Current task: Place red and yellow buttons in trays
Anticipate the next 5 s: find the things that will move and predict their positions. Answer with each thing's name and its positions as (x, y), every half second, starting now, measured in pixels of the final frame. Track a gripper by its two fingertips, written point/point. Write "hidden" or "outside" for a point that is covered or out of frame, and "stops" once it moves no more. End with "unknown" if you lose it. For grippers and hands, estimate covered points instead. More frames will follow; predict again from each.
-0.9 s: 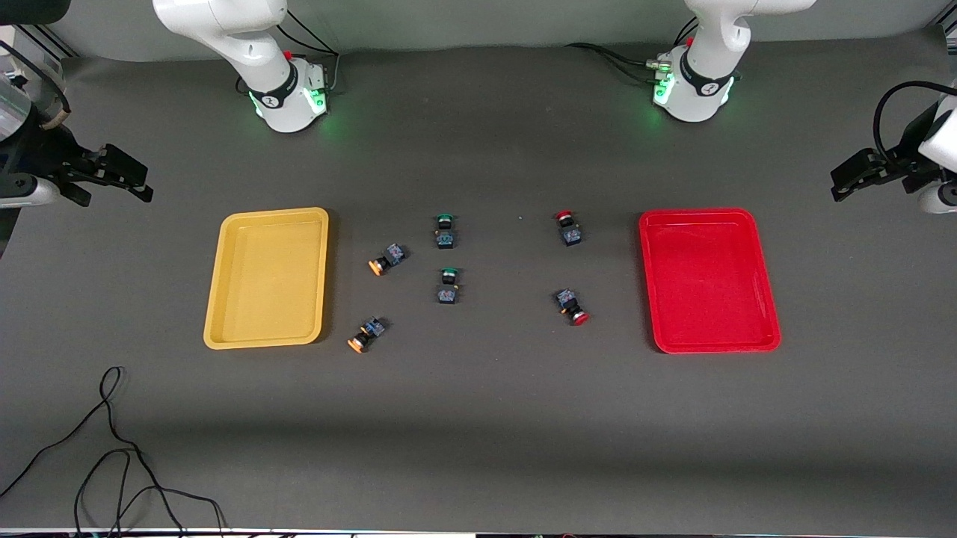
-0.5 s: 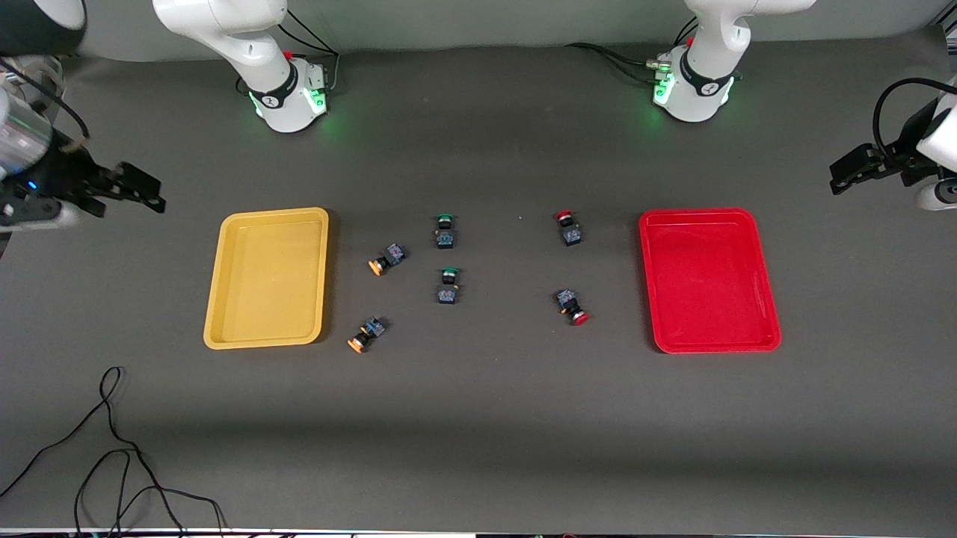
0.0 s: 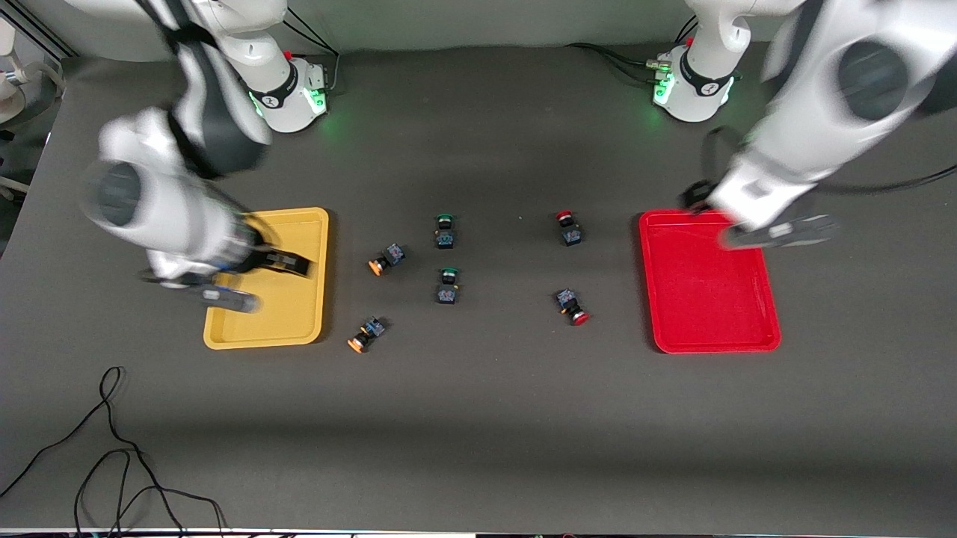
yellow push button: (387, 260) (387, 260) (387, 260) (387, 260) (374, 259) (336, 255) (291, 250) (268, 250) (268, 250) (268, 250) hidden
red push button: (568, 227) (568, 227) hidden hidden hidden hidden hidden (700, 262) hidden hidden hidden
robot's left gripper: (698, 213)/(755, 208) (569, 248)/(611, 241) (561, 240)/(595, 231) (562, 239)/(581, 232) (585, 242)/(602, 234) (716, 265)/(736, 259) (698, 269)/(715, 264) (696, 271)/(729, 261) (634, 290)/(678, 273) (554, 337)/(588, 319) (559, 329)/(594, 313)
robot's right gripper: (261, 264)/(304, 273) (359, 267)/(390, 286) (374, 253)/(401, 274) (378, 248)/(401, 266) (378, 253)/(391, 263) (266, 253)/(283, 261) (248, 242)/(263, 248) (257, 243)/(273, 250) (239, 272)/(272, 284) (309, 315)/(342, 331) (353, 326)/(383, 344)

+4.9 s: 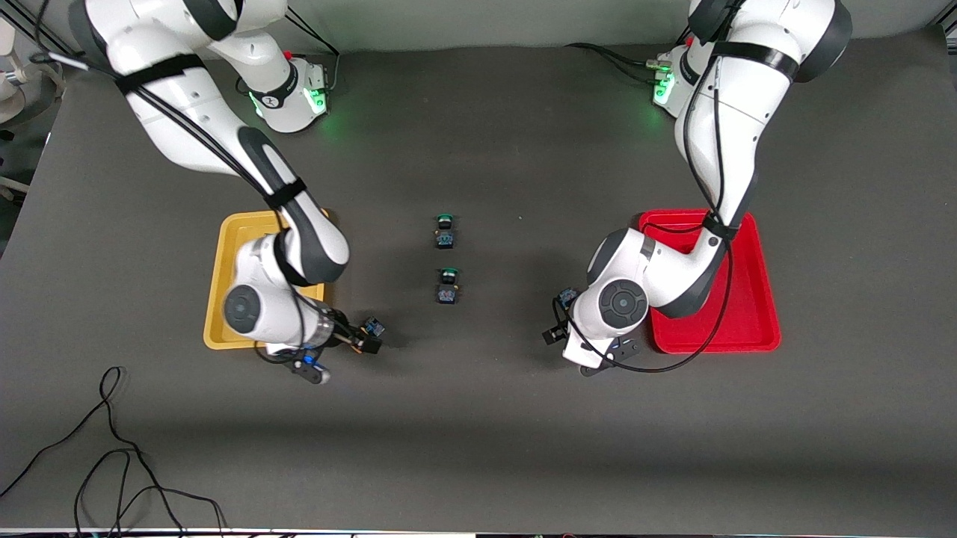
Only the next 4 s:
yellow push button: (366, 335) (366, 335) (332, 320) (298, 305) (290, 301) stops
red push button: (571, 306) (570, 302) (616, 292) (662, 283) (681, 286) (691, 293) (698, 299) stops
robot's left gripper: (556, 334)/(591, 318) (559, 321)/(593, 305) (557, 306)/(574, 298) (627, 287)/(648, 278) (722, 297)/(743, 292) (690, 300)/(710, 296) (705, 295)/(750, 286) (765, 240)/(823, 230) (810, 225)/(872, 218)
robot's right gripper: (348, 327)/(378, 344) (357, 329)/(381, 343) (346, 333)/(356, 340) (283, 311)/(294, 316) (279, 298)/(297, 305) (241, 296)/(276, 308) (151, 251)/(200, 253) (91, 203)/(145, 203) (106, 211)/(158, 210)

